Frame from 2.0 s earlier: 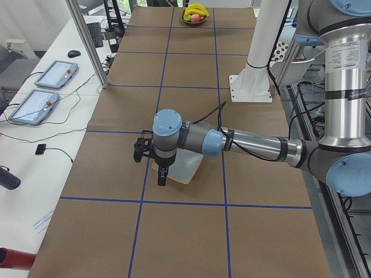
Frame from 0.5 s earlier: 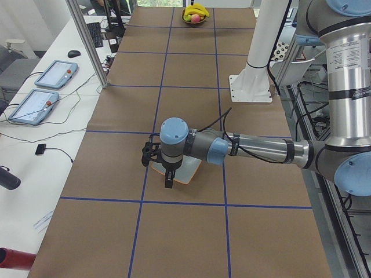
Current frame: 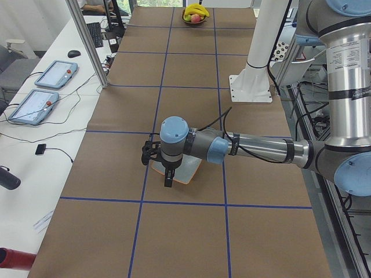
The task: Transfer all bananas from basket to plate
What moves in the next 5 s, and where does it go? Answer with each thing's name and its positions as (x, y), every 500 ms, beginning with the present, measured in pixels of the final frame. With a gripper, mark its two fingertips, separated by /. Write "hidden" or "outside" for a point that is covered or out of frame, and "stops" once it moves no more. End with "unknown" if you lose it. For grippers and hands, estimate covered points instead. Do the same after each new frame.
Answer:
bright yellow banana: (198, 9) (198, 9) (198, 9) (198, 8) (197, 8) (196, 7) (195, 5) (194, 3) (192, 2) (188, 2) (182, 8)
robot's left gripper: (169, 184)/(172, 164) (168, 183)/(172, 163) (167, 182)/(171, 163) (167, 182)/(170, 162) (166, 181)/(170, 162) (166, 181)/(170, 162) (166, 181)/(170, 162) (166, 180)/(170, 161) (164, 175)/(168, 156) (163, 169)/(166, 150) (155, 133)/(156, 116)
robot's right gripper: (201, 6)/(201, 1) (206, 9)/(206, 4) (208, 12)/(207, 8) (206, 13)/(206, 9) (206, 13)/(205, 10) (205, 12)/(204, 10) (204, 9)/(204, 8) (202, 7)/(202, 6) (201, 7)/(201, 6) (199, 7)/(199, 7) (189, 10)/(189, 10)

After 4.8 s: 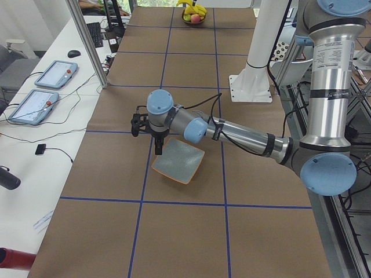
bright yellow banana: (185, 2) (178, 16) (171, 30) (169, 40) (171, 48) (172, 51) (172, 53) (172, 54) (173, 54) (173, 60) (174, 83)
robot's left gripper: (159, 151)/(160, 133) (155, 114)/(156, 98) (158, 89)/(158, 74) (160, 72)/(159, 57) (166, 60)/(167, 46) (170, 59)/(172, 45) (173, 58)/(174, 44) (174, 57)/(174, 46) (174, 54)/(174, 48) (175, 57)/(174, 51) (174, 80)/(173, 74)
robot's right gripper: (194, 8)/(194, 8) (182, 15)/(182, 15) (174, 30)/(174, 31) (177, 49)/(178, 50) (181, 54)/(182, 55) (183, 55)/(183, 56) (183, 55)/(183, 56) (182, 54)/(182, 55) (182, 53)/(182, 54) (187, 42)/(186, 45) (184, 36)/(184, 38)

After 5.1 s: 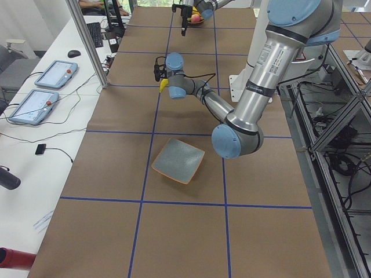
bright yellow banana: (174, 85) (172, 117) (171, 147) (173, 151) (174, 155) (176, 159) stops
robot's left gripper: (173, 84)/(173, 78) (172, 121)/(173, 115) (168, 149)/(169, 143) (170, 162)/(170, 156) (170, 164)/(171, 154) (169, 158)/(170, 143) (169, 157)/(170, 141) (170, 156)/(171, 140) (171, 156)/(174, 140) stops
robot's right gripper: (183, 36)/(184, 37) (181, 34)/(182, 35) (181, 35)/(182, 35) (180, 36)/(181, 36) (180, 36)/(181, 36) (180, 34)/(182, 34) (181, 26)/(183, 25) (189, 16)/(190, 14) (194, 14)/(194, 10) (193, 11)/(192, 6) (192, 13)/(191, 8)

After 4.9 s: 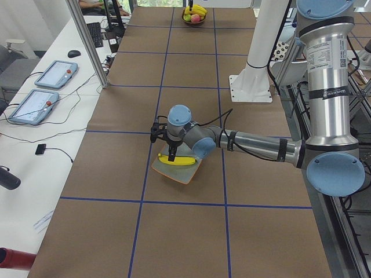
darker yellow banana: (195, 11) (195, 11) (195, 11) (195, 11) (195, 11) (195, 10) (195, 8) (190, 11) (180, 20) (179, 34) (181, 49)
robot's left gripper: (171, 158)/(174, 142) (171, 157)/(174, 141) (171, 156)/(174, 140) (171, 156)/(174, 140) (171, 155)/(174, 139) (170, 154)/(173, 137) (170, 154)/(173, 136) (167, 149)/(169, 132) (156, 121)/(157, 104) (160, 94)/(162, 79) (168, 79)/(171, 65)
robot's right gripper: (192, 12)/(191, 7) (193, 13)/(192, 9) (193, 14)/(192, 10) (194, 14)/(192, 10) (193, 14)/(192, 10) (192, 13)/(190, 11) (193, 10)/(191, 8) (190, 9)/(189, 7) (179, 18)/(178, 17) (172, 34)/(172, 33) (176, 49)/(176, 48)

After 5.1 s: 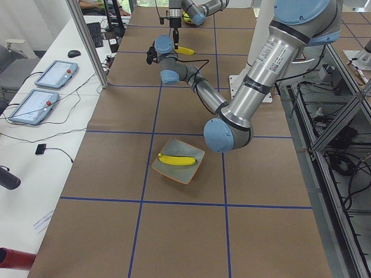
darker yellow banana: (181, 50) (179, 52) (178, 54) (178, 55) hidden hidden hidden hidden hidden (169, 106) (172, 126)
robot's left gripper: (168, 78)/(172, 63) (176, 70)/(180, 56) (183, 66)/(186, 52) (185, 67)/(188, 53) (185, 66)/(189, 52) (186, 66)/(189, 52) (188, 62)/(189, 56) (188, 63)/(189, 57) (180, 79)/(180, 73) (177, 110)/(176, 104) (178, 133)/(176, 127)
robot's right gripper: (177, 50)/(176, 49) (179, 55)/(178, 54) (177, 58)/(176, 57) (176, 58)/(175, 58) (177, 57)/(176, 58) (178, 56)/(178, 57) (179, 56)/(178, 56) (179, 51)/(178, 53) (176, 42)/(176, 44) (170, 39)/(172, 39) (168, 40)/(171, 40)

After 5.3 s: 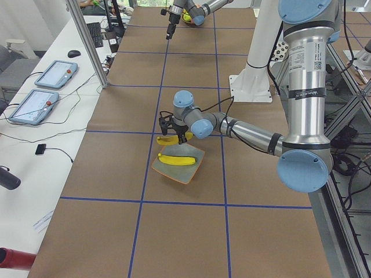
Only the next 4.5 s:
darker yellow banana: (174, 140) (175, 143) (176, 147) (177, 150) (178, 153) stops
robot's left gripper: (180, 143)/(178, 137) (184, 150)/(183, 144) (183, 153)/(183, 147) (182, 156)/(183, 150) (182, 156)/(183, 147) (180, 148)/(182, 134) (179, 141)/(181, 127) (180, 139)/(181, 125) (181, 135)/(181, 121) (182, 134)/(182, 120)
robot's right gripper: (168, 41)/(171, 40) (168, 41)/(171, 40) (168, 41)/(170, 40) (167, 40)/(170, 40) (167, 40)/(170, 40) (170, 35)/(173, 35) (179, 20)/(180, 18) (189, 13)/(190, 10) (198, 13)/(199, 9) (202, 14)/(202, 10)

